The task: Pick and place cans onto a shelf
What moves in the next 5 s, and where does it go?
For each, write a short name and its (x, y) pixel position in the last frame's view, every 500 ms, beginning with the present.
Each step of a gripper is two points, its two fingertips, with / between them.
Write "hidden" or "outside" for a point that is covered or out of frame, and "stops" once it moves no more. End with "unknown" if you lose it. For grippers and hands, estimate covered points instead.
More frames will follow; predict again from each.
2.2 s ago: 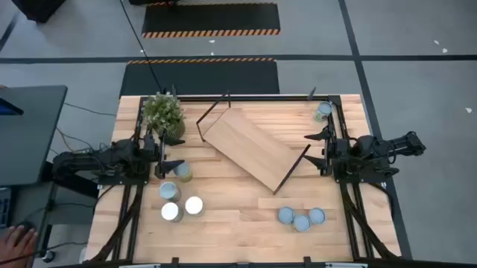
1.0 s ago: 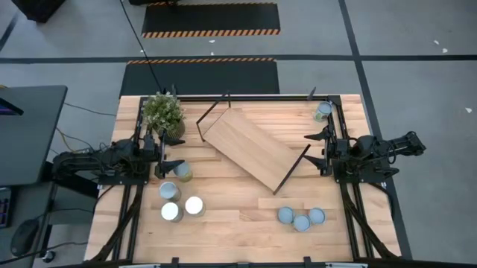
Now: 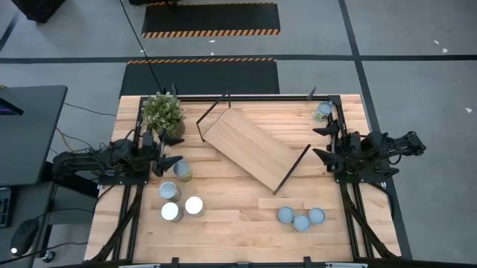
robot's left gripper: (185, 140)/(183, 157) (184, 140)/(183, 157) (184, 137)/(183, 152) (180, 130)/(183, 145) (182, 134)/(183, 149) stops
robot's right gripper: (312, 147)/(313, 128) (311, 138)/(315, 121) (293, 138)/(299, 121) (275, 144)/(279, 127) (263, 146)/(267, 127) (271, 130)/(278, 114) (268, 125)/(275, 110) (250, 145)/(253, 127) (227, 183)/(225, 163) (213, 212)/(207, 190) (199, 219)/(191, 198)

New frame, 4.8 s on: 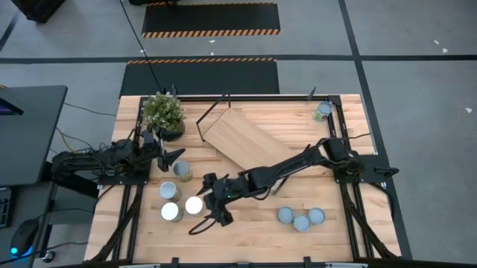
yellow-labelled can: (195, 206) (195, 206) (193, 204) (189, 201) (189, 200) (189, 200) (190, 197) (195, 191) (213, 177) (247, 146) (261, 149)
robot's right gripper: (204, 218)/(196, 196) (197, 215)/(188, 195) (198, 215)/(189, 196) (196, 210)/(189, 190) (190, 215)/(189, 193) (189, 212)/(190, 191) (196, 207)/(197, 187) (199, 201)/(199, 186) (221, 180)/(220, 163) (261, 152)/(261, 135) (271, 157)/(271, 142)

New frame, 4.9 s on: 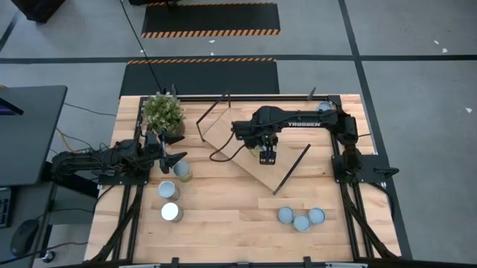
yellow-labelled can: (259, 148) (267, 151) (269, 153) (266, 154) (264, 152) (262, 149) (262, 147) (261, 144) (254, 135) (253, 131) (248, 127)
robot's right gripper: (269, 155)/(270, 140) (275, 161)/(276, 146) (276, 161)/(278, 144) (277, 161)/(278, 143) (276, 159)/(274, 140) (263, 151)/(261, 132) (263, 154)/(260, 136) (270, 149)/(267, 131) (250, 137)/(251, 120) (260, 142)/(256, 125) (254, 130)/(251, 113)

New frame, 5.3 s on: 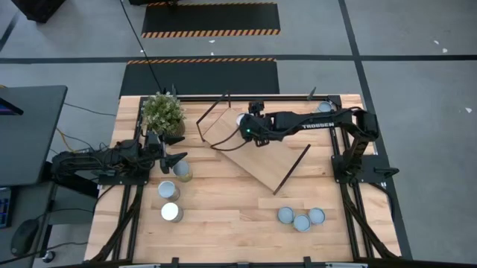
yellow-labelled can: (244, 124) (243, 122) (240, 119) (238, 117) stops
robot's right gripper: (254, 128)/(251, 111) (248, 128)/(245, 111) (250, 123)/(247, 107) (247, 114)/(246, 98) (247, 115)/(247, 99) (244, 123)/(243, 106) (241, 120)/(241, 103) (235, 141)/(234, 123) (229, 173)/(228, 154) (228, 185)/(226, 165) (224, 181)/(223, 161)

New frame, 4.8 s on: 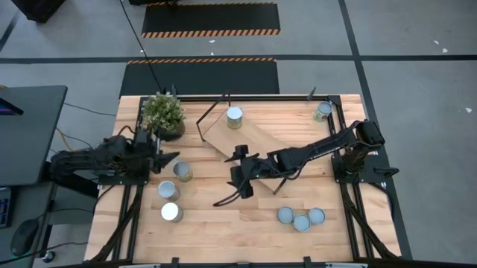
yellow-labelled can: (183, 171) (183, 171) (183, 171) (183, 171) (183, 171) (183, 171) hidden hidden (212, 158) (220, 153) (226, 147)
robot's left gripper: (181, 135)/(180, 152) (178, 150)/(181, 164) (174, 153)/(180, 170) (167, 164)/(174, 181) (167, 166)/(178, 180) (169, 169)/(181, 182) (174, 167)/(185, 180) (180, 169)/(190, 181) (194, 165)/(204, 175) (221, 147)/(230, 159) (226, 139)/(233, 152)
robot's right gripper: (227, 181)/(225, 161) (228, 185)/(226, 166) (231, 186)/(228, 167) (231, 188)/(228, 168) (231, 188)/(228, 169) (231, 190)/(228, 171) (234, 190)/(230, 171) (244, 180)/(243, 161) (251, 173)/(251, 154) (263, 162)/(263, 143) (265, 162)/(266, 142)

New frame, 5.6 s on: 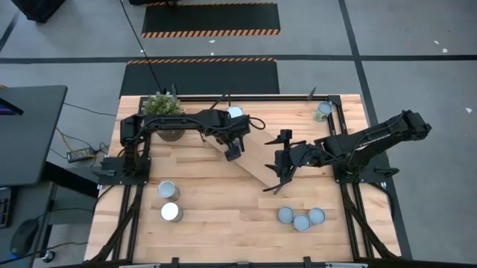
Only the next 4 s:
robot's left gripper: (228, 135)/(235, 151) (220, 129)/(225, 147) (222, 134)/(224, 153) (219, 129)/(222, 148) (214, 132)/(223, 149) (207, 126)/(219, 140) (207, 124)/(221, 136) (209, 129)/(222, 142) (206, 128)/(219, 142)
robot's right gripper: (265, 165)/(265, 144) (264, 165)/(264, 145) (263, 165)/(263, 145) (252, 161)/(251, 142) (250, 168)/(248, 148) (245, 162)/(245, 142) (242, 162)/(242, 144) (239, 157)/(239, 139) (241, 153)/(241, 135)

